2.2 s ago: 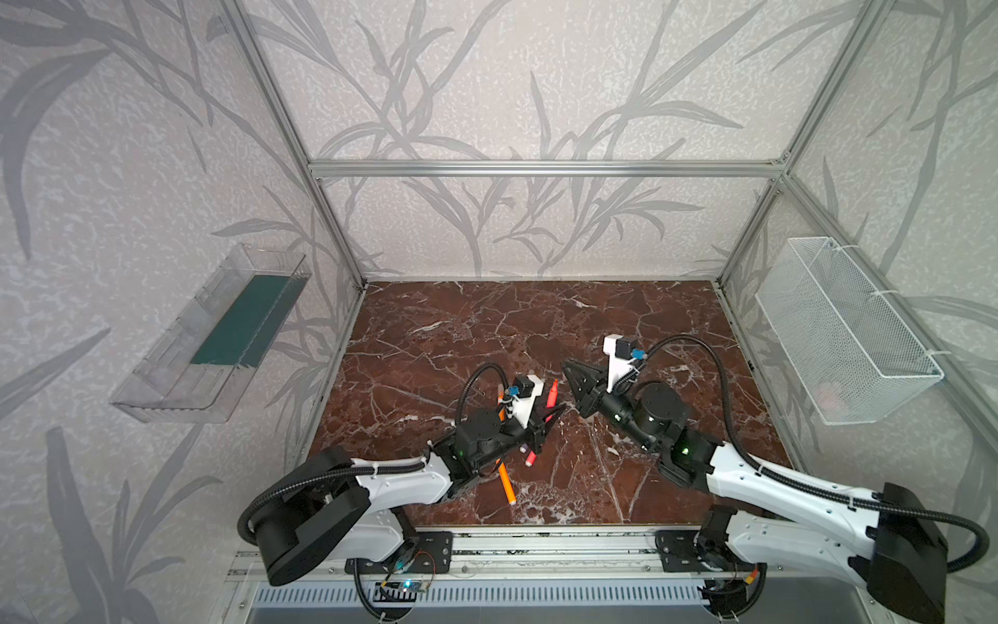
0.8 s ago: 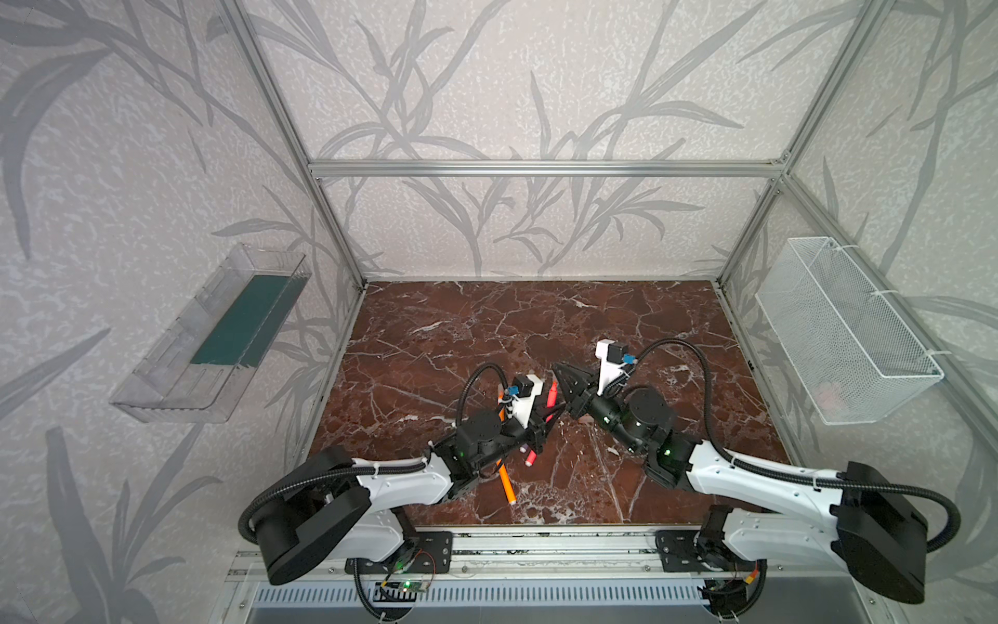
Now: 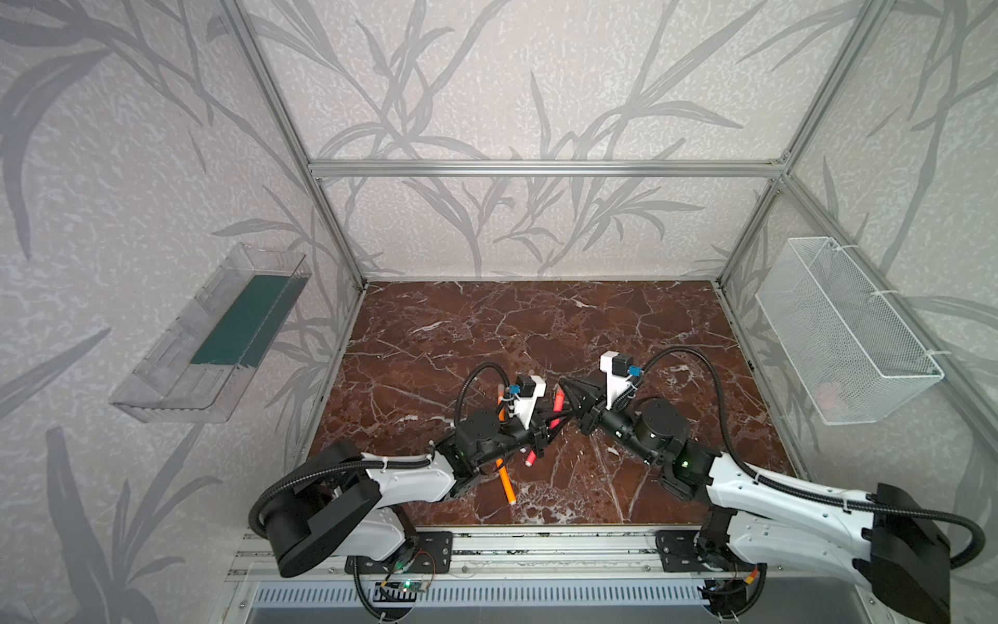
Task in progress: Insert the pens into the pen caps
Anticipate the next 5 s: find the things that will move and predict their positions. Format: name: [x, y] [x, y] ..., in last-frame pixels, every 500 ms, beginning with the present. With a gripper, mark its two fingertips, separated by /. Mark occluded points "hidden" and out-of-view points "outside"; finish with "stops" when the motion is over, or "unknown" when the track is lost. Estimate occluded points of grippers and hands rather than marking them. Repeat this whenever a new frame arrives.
translucent pen cap: [561, 385] [558, 383] [556, 384] [555, 389] [555, 392] [554, 391] [554, 390] [554, 390] [554, 393] [555, 401] [555, 405]
left gripper: [557, 412]/[571, 415] [554, 408]/[568, 411] [551, 408]/[565, 412] [549, 415]/[561, 420] [549, 417]/[561, 421] [548, 417]/[560, 421] [547, 417]/[560, 421] [547, 417]/[560, 421] [547, 419]/[559, 424] [545, 428]/[557, 432] [543, 432]/[556, 436]
right gripper: [560, 384]/[564, 378] [566, 394]/[573, 386] [562, 397]/[572, 390] [544, 391]/[557, 385] [541, 389]/[555, 386] [541, 389]/[553, 385] [540, 386]/[552, 381] [541, 385]/[552, 379] [543, 387]/[553, 381] [544, 398]/[555, 392] [544, 402]/[554, 397]

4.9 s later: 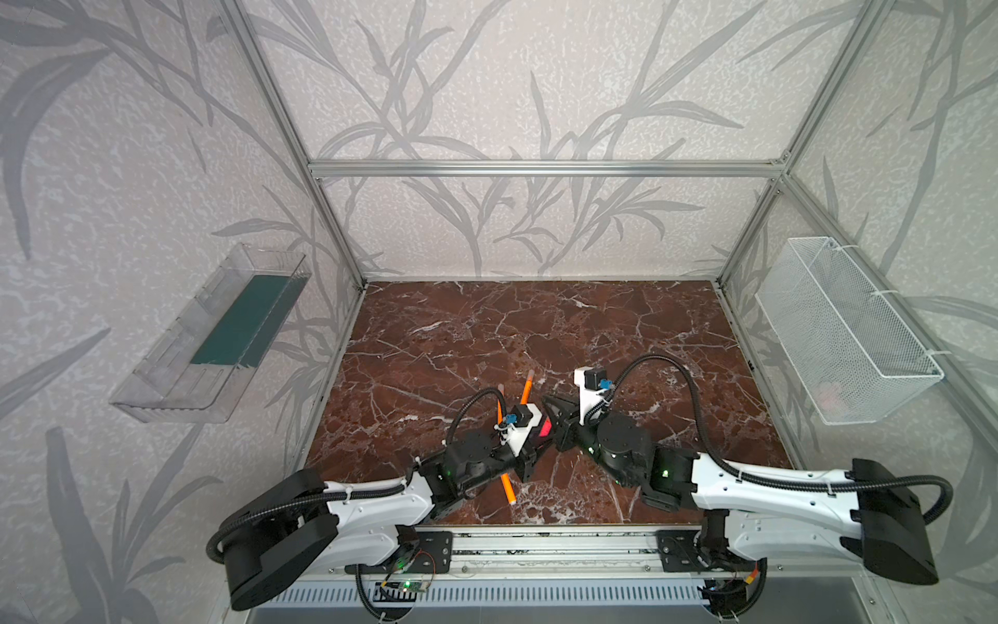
pink pen: [547, 424] [547, 423] [547, 427] [539, 432] [533, 432] [522, 418] [489, 383] hidden hidden hidden hidden
translucent pen cap: [555, 406] [555, 404] [557, 410] [549, 415] [543, 414] [528, 400] [487, 362] hidden hidden hidden hidden
left gripper: [543, 432]/[555, 437] [544, 431]/[557, 435] [543, 435]/[555, 440] [536, 440]/[548, 445] [532, 439]/[544, 444] [520, 425]/[532, 428] [487, 387]/[500, 387] [469, 398]/[482, 398] [466, 404]/[479, 405] [474, 411]/[490, 413] [493, 420]/[508, 424]
right gripper: [543, 402]/[554, 398] [547, 399]/[555, 393] [550, 407]/[558, 401] [542, 409]/[550, 404] [536, 408]/[546, 403] [534, 410]/[543, 404] [554, 428]/[563, 418] [611, 407]/[615, 394] [642, 409]/[648, 393] stops

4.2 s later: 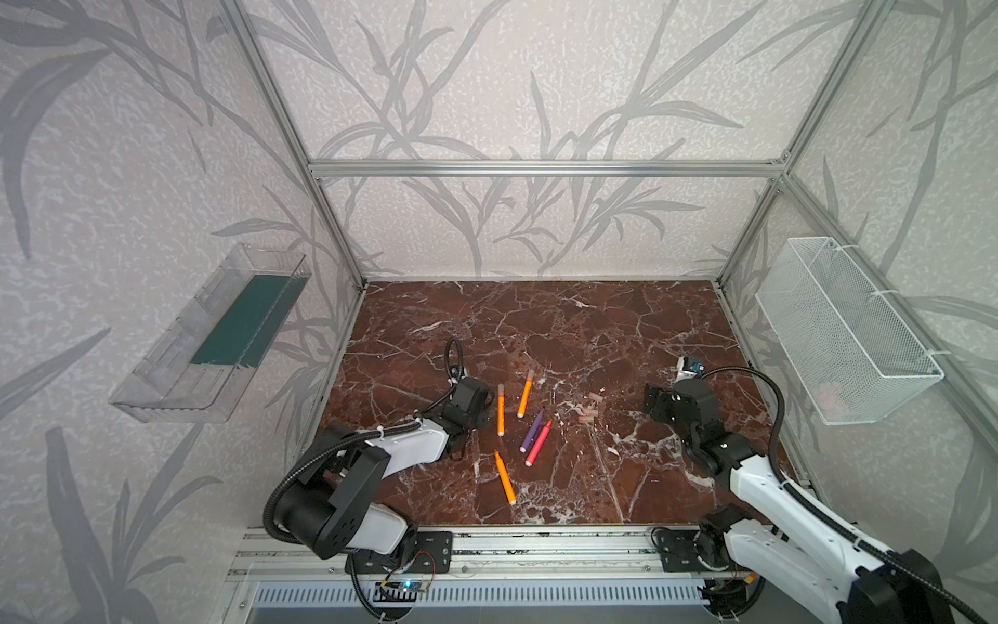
pink pen: [538, 443] [538, 443] [538, 443] [538, 443] hidden hidden hidden hidden hidden [577, 409] [578, 414]
left gripper: [465, 406]/[480, 407] [483, 415]/[499, 418] [501, 425]/[517, 429] [526, 435]/[541, 441] [529, 439]/[545, 445] [532, 442]/[548, 448] [535, 443]/[545, 448] [564, 415]/[575, 420] [564, 414]/[573, 420] [565, 417]/[573, 423] [566, 422]/[574, 428]
right gripper: [644, 406]/[649, 388] [645, 407]/[650, 390] [645, 409]/[651, 392] [646, 410]/[652, 393] [646, 410]/[652, 393] [646, 410]/[652, 393] [647, 409]/[652, 392] [649, 401]/[652, 385] [609, 406]/[615, 395] [582, 407]/[591, 400] [578, 406]/[589, 398]

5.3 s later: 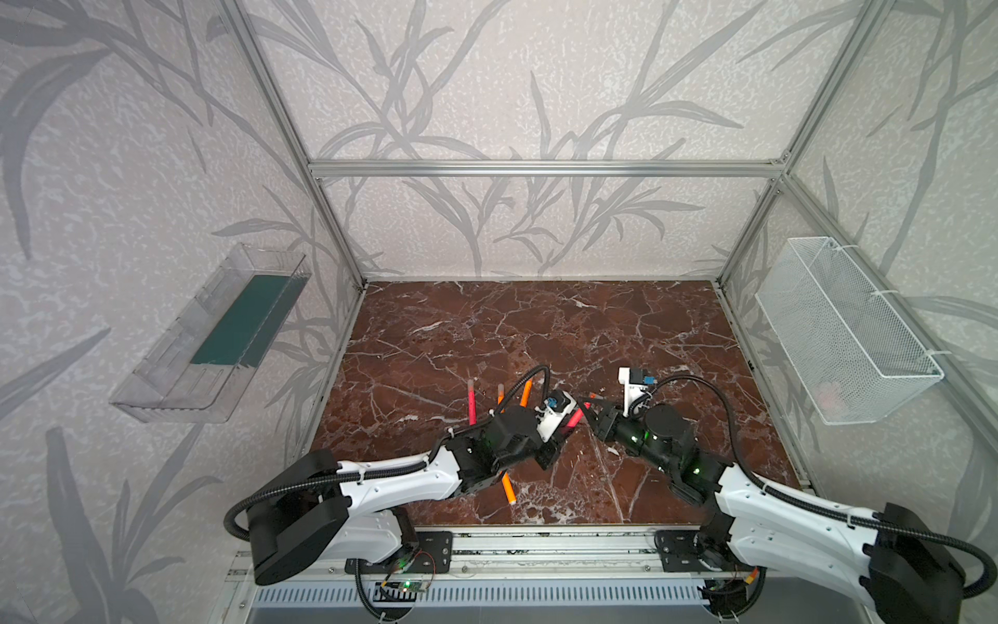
pink pen: [577, 415] [552, 406] [528, 397] [514, 390] [511, 387] [511, 387] [511, 387] [511, 387] [511, 387] [507, 389] [503, 390]
left gripper: [566, 423]/[574, 429] [545, 413]/[554, 417] [523, 403]/[535, 406] [510, 399]/[523, 399] [507, 398]/[519, 398] stops
right gripper: [577, 406]/[588, 398] [578, 410]/[587, 403] [578, 415]/[587, 408] [579, 431]/[586, 423] [578, 444]/[584, 435] [574, 444]/[580, 434] [569, 443]/[575, 433] [563, 440]/[570, 429] [550, 427]/[560, 421] [540, 418]/[557, 421] [538, 412]/[557, 418]

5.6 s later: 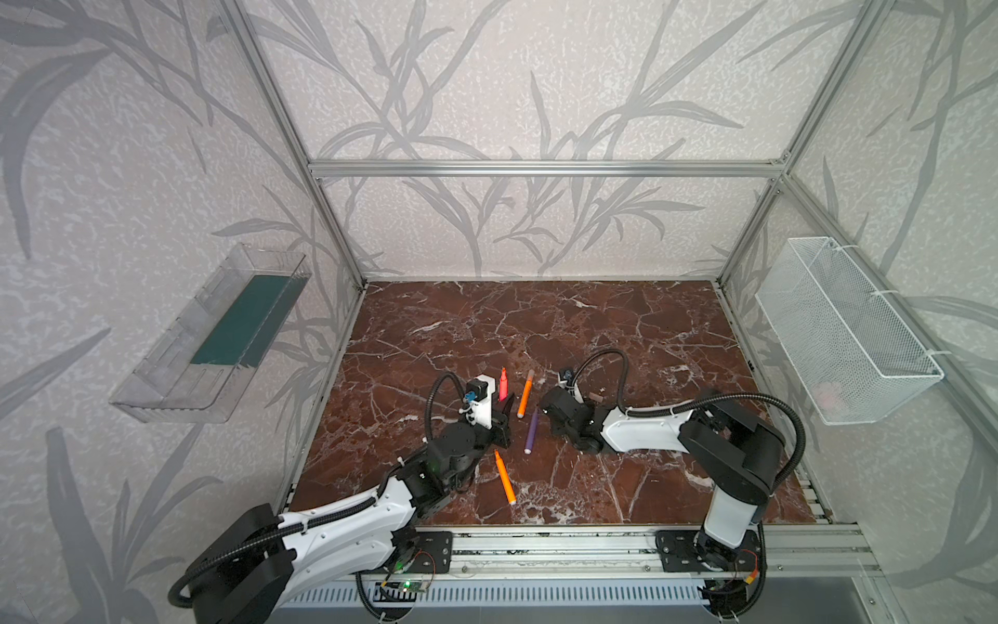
pink pen: [502, 392] [502, 392] [501, 392] [500, 393] [501, 394] [504, 396] [526, 404] [539, 407] stops
translucent pen cap: hidden hidden hidden hidden hidden hidden [582, 370] [559, 363] [552, 368] [549, 369] [547, 375]
left gripper: [499, 396]/[513, 396] [499, 396]/[513, 396] [498, 397]/[512, 397] [497, 398]/[511, 398] [498, 399]/[512, 399] [501, 402]/[515, 402] [522, 410]/[536, 413] [535, 413]/[549, 416] stops
right gripper: [541, 412]/[558, 420] [543, 411]/[559, 418] [545, 414]/[560, 417] [552, 417]/[562, 419] [555, 418]/[563, 419] [555, 417]/[563, 418] [579, 374]/[585, 368] [555, 369]/[562, 363] [547, 374]/[555, 368] [544, 375]/[552, 369] [542, 381]/[550, 375]

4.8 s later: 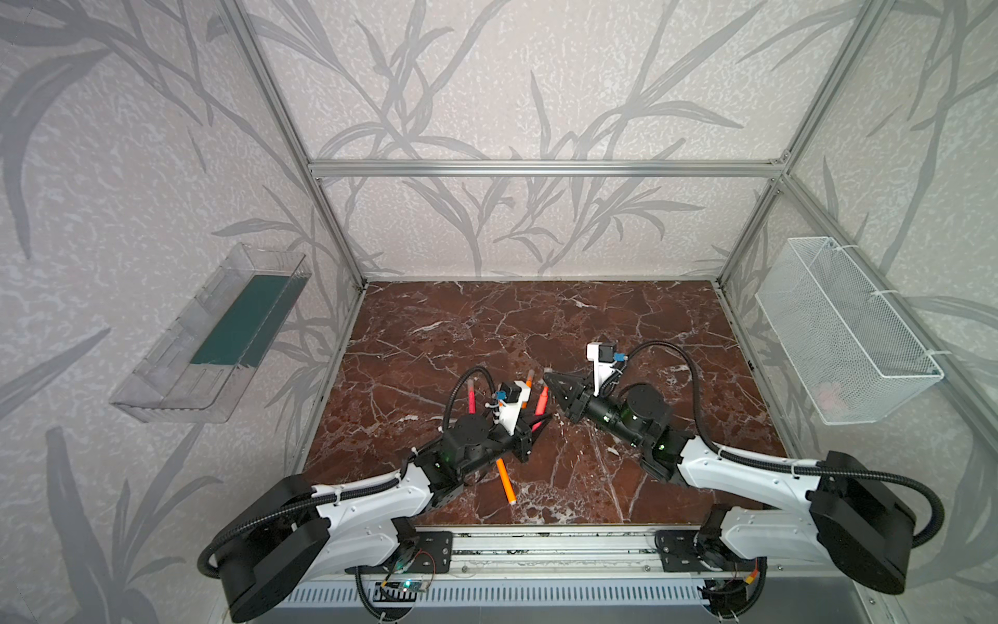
translucent pen cap: [547, 371] [546, 381] [540, 381] [542, 382] [546, 388] [547, 388] [547, 387] [549, 388] [553, 389] [555, 396] [559, 403]
right gripper: [543, 378]/[550, 371] [541, 385]/[549, 381] [540, 402]/[547, 396] [550, 396]/[559, 387] [542, 389]/[554, 382] [536, 382]/[549, 376] [537, 380]/[549, 374] [540, 380]/[550, 374] [544, 382]/[554, 375] [545, 386]/[554, 381] [549, 395]/[559, 391]

